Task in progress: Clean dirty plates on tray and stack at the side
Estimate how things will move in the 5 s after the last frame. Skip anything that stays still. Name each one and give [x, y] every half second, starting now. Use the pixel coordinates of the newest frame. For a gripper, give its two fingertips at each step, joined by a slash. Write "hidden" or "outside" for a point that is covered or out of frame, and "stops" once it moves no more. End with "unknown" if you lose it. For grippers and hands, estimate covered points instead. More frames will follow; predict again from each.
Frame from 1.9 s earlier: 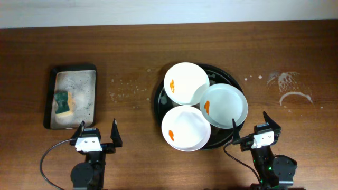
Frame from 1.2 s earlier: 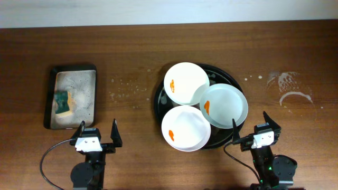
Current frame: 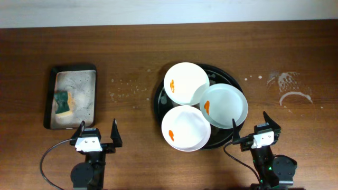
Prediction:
green and yellow sponge: [63, 103] [63, 103] [63, 103] hidden hidden [64, 103] [67, 100] [72, 95] [73, 88] [131, 74] [179, 75]
robot's left gripper: [85, 122]/[113, 120] [85, 122]/[113, 120] [82, 115]/[114, 116] [86, 87]/[116, 87] [54, 99]/[75, 94] [58, 107]/[66, 104] [70, 102]/[70, 102] [80, 100]/[80, 100] [70, 85]/[70, 85] [116, 70]/[116, 70] [182, 76]/[182, 76]
robot's right gripper: [234, 120]/[263, 113] [234, 120]/[263, 113] [230, 125]/[257, 113] [225, 113]/[248, 102] [217, 102]/[234, 103] [219, 103]/[233, 103] [219, 103]/[232, 103] [219, 102]/[232, 103] [219, 103]/[232, 103] [227, 101]/[243, 105] [231, 98]/[243, 104]

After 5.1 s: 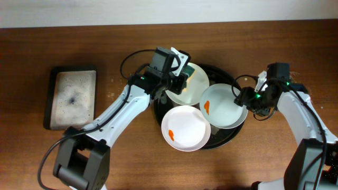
green and yellow sponge: [186, 77] [198, 86] [213, 99] [204, 102] [207, 101] [215, 98] [222, 107] [217, 105] [219, 107] [216, 100] [217, 102]
pale blue plate: [224, 106] [222, 106] [221, 105] [215, 101] [216, 100] [224, 103] [230, 106] stops
robot's left gripper: [184, 77]/[184, 77] [195, 85]/[195, 85] [211, 98]/[211, 98] [201, 101]/[201, 101] [200, 99]/[200, 99] [212, 97]/[213, 97] [220, 111]/[220, 111] [223, 103]/[223, 103] [216, 109]/[216, 109] [221, 100]/[221, 100] [214, 102]/[214, 102]
robot's right gripper: [236, 102]/[248, 107] [239, 111]/[246, 115] [235, 107]/[242, 111] [236, 106]/[243, 110] [230, 105]/[230, 105] [247, 110]/[247, 110] [253, 115]/[253, 115] [254, 112]/[254, 112] stops

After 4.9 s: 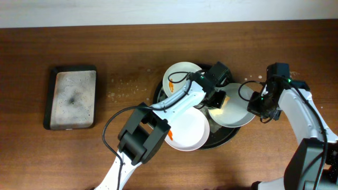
green and yellow sponge: [219, 104] [209, 93] [200, 82] [193, 77] [186, 76] [106, 69] [78, 94] [76, 100] [77, 100] [77, 101] [80, 102]
pale blue plate: [232, 105] [232, 105] [234, 104] [238, 94] [240, 90] [240, 90] [239, 89] [235, 90] [241, 85] [303, 89] [305, 112]
robot's left gripper: [217, 104]/[217, 104] [214, 95]/[214, 95] [196, 80]/[196, 80] [191, 74]/[191, 74] [185, 75]/[185, 75] [109, 60]/[109, 60] [74, 99]/[75, 99] [76, 101]/[76, 101] [76, 101]/[77, 101] [77, 101]/[77, 101] [79, 102]/[79, 102]
robot's right gripper: [255, 113]/[255, 113] [258, 110]/[258, 110] [257, 107]/[257, 107] [256, 88]/[256, 88] [255, 86]/[255, 86] [255, 86]/[255, 86] [255, 86]/[255, 86] [250, 87]/[250, 87] [249, 91]/[249, 91] [325, 104]/[325, 105] [308, 98]/[313, 106]

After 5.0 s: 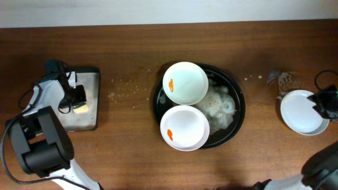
green and yellow sponge: [80, 102] [73, 94] [82, 81] [82, 83] [82, 83] [143, 84] [180, 85] [182, 85] [191, 84] [195, 81] [194, 83]
pale blue plate: [305, 112] [305, 112] [305, 112] [305, 112] [299, 84] stops
cream plate: [185, 83] [185, 83] [185, 83] [185, 83] [185, 83] [185, 83] [186, 84] [194, 88] [202, 87] stops
pinkish white plate: [185, 128] [185, 128] [185, 128] [185, 128] [185, 128] [185, 128] [186, 129] [189, 133] [182, 131] stops
robot's left gripper: [79, 102]/[79, 102] [72, 93]/[72, 93] [80, 81]/[80, 81] [80, 83]/[80, 83] [80, 83]/[80, 83] [159, 71]/[159, 71] [178, 85]/[178, 85] [178, 85]/[179, 85] [191, 87]/[191, 87] [187, 85]/[187, 85] [199, 86]/[199, 86]
robot's right gripper: [308, 98]/[313, 106] [296, 90]/[304, 101] [305, 128]/[306, 130] [310, 141]/[311, 142] [304, 106]/[306, 114] [232, 79]/[242, 81] [204, 83]/[208, 83] [219, 86]/[219, 86] [224, 93]/[224, 93] stops

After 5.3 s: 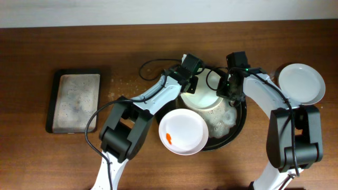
green and yellow sponge: [190, 86] [184, 84] [180, 84] [177, 84] [180, 83] [183, 84] [183, 84] [180, 79] [120, 73] [91, 87] [74, 106]
cream plate: [202, 89] [193, 89] [187, 90] [190, 90] [209, 84] [228, 88] [234, 87] [236, 83] [236, 83] [233, 83] [230, 82]
pinkish white plate: [183, 132] [192, 134] [196, 135] [195, 135] [190, 134] stops
robot's left gripper: [186, 83]/[186, 83] [178, 74]/[178, 74] [177, 82]/[177, 82] [169, 84]/[169, 84] [168, 80]/[172, 81] [176, 75]/[186, 80] [176, 76]/[187, 82] [183, 84]/[183, 85] [140, 71]/[141, 71] [78, 100]/[79, 100] [71, 104]/[85, 102]
robot's right gripper: [225, 95]/[225, 95] [217, 94]/[222, 94] [208, 91]/[208, 91] [209, 92]/[209, 92] [234, 86]/[234, 86] [260, 85]/[260, 85] [253, 78]/[253, 78] [253, 78]/[253, 78] [253, 78]/[253, 78] [250, 77]/[250, 77] [246, 76]/[246, 76]

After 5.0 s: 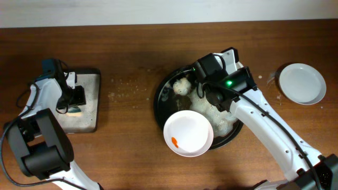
cream plate: [230, 82] [228, 79] [231, 76] [252, 73] [273, 69] [296, 72] [305, 82] stops
pinkish white plate: [189, 134] [189, 134] [189, 134] [189, 134] [189, 134] [189, 134] [189, 134] [189, 134] [191, 128] [195, 120] [200, 113]
robot's left gripper: [71, 104]/[85, 102] [72, 105]/[94, 99] [68, 96]/[92, 90] [68, 96]/[92, 90] [68, 96]/[92, 90] [69, 96]/[92, 90] [69, 97]/[92, 91] [73, 95]/[96, 88] stops
robot's right gripper: [246, 76]/[246, 76] [245, 72]/[245, 72] [241, 70]/[241, 70] [242, 70]/[242, 69] [242, 75]/[242, 75] [333, 91]/[333, 91] [311, 81]/[316, 90] [221, 114]/[232, 116] [211, 140]/[212, 140] [224, 108]/[225, 108] [218, 103]/[226, 102]

